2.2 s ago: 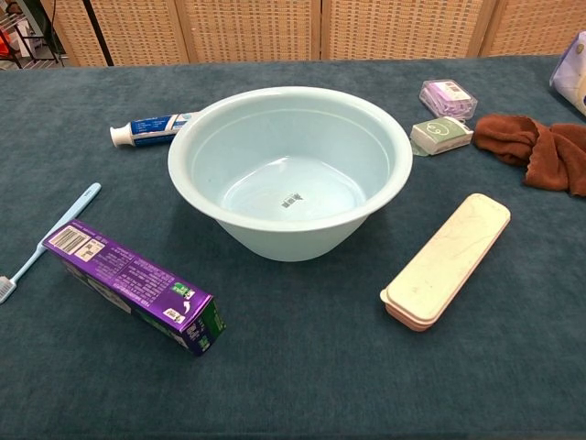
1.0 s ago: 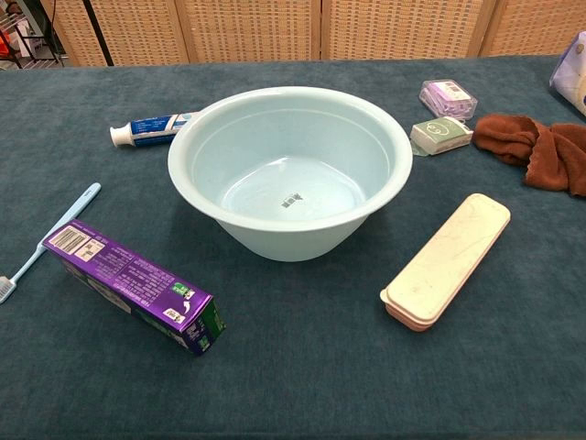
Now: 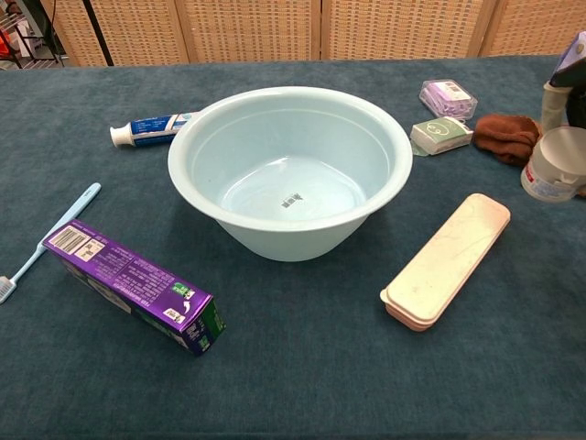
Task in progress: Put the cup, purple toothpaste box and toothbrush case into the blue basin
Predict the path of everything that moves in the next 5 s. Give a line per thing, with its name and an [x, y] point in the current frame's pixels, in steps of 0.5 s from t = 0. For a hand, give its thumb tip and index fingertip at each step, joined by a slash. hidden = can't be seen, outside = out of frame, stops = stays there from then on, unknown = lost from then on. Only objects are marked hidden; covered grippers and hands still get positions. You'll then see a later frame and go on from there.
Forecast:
small white lidded cup: [556, 165] [486, 151] [419, 142] [371, 146] [345, 164] [313, 207] [299, 195] stops
right robot hand: [577, 188]/[549, 133] [505, 173]/[474, 119] [436, 164]/[403, 109] [388, 170]/[356, 112] [362, 185]/[331, 125] [357, 177]/[314, 109] [379, 169]/[333, 96] [483, 141]/[431, 51] [549, 149]/[494, 35] outside outside

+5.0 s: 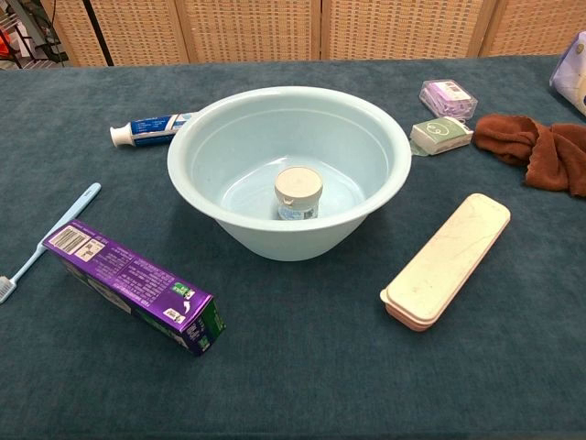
purple toothpaste box: [136, 286] [136, 286] [136, 286] [134, 287] [131, 290] [127, 272] [106, 216] [111, 136] [196, 101] [236, 124] [242, 140]
left robot hand: outside outside [11, 256]/[49, 151] [43, 282]/[106, 194] [84, 295]/[125, 243] [101, 282]/[129, 245] [87, 231]/[108, 189] [91, 152]/[108, 105] [182, 116]/[190, 68] [223, 137]/[233, 93] [227, 160]/[254, 70]

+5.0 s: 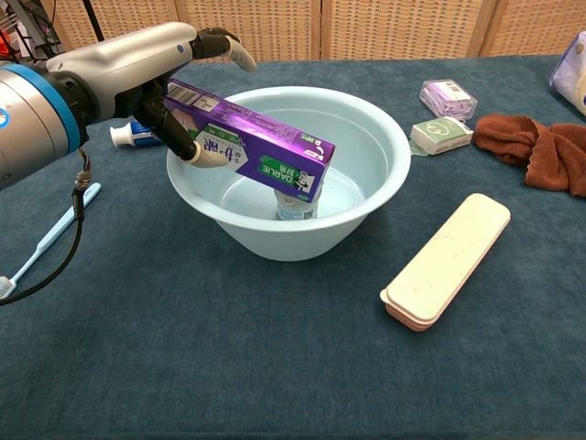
left robot hand: [227, 160]/[254, 70] [208, 140]/[237, 37] [159, 152]/[196, 51] [118, 164]/[161, 58] [24, 202]/[76, 83] outside outside outside outside outside outside
right robot hand: outside outside outside outside outside outside outside [584, 284]/[552, 168] [569, 323]/[488, 209] [518, 328]/[440, 220] [468, 324]/[403, 231]

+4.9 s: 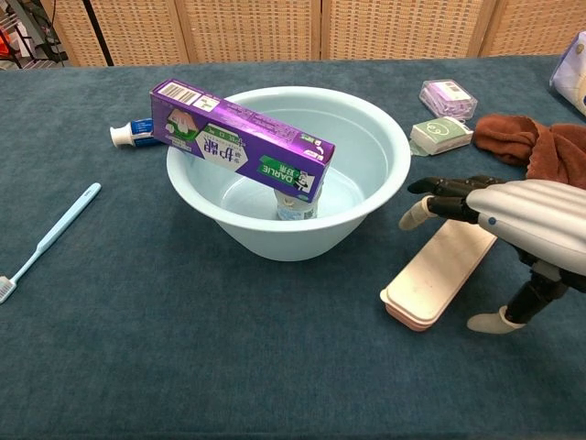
pink and cream toothbrush case: [446, 262] [446, 262] [455, 269] [464, 261] [476, 233] [466, 204] [453, 169] [440, 109] [418, 78] [382, 87] [377, 116]
right robot hand: [470, 324]/[402, 226] [461, 324]/[406, 249] [458, 322]/[419, 266] [461, 312]/[428, 257] [475, 274]/[448, 219] [479, 236]/[451, 181] [461, 202]/[437, 149] [446, 145]/[423, 87] [425, 119]/[402, 58] [388, 132]/[362, 67] [386, 160]/[354, 94]

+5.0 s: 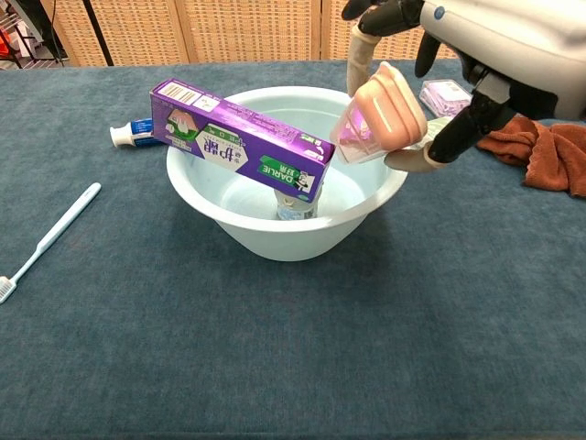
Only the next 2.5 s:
pink and cream toothbrush case: [377, 116] [354, 170] stops
right robot hand: [386, 160]/[354, 94] [399, 162]/[334, 14] [456, 114]/[407, 0] [579, 158]/[535, 16] outside outside

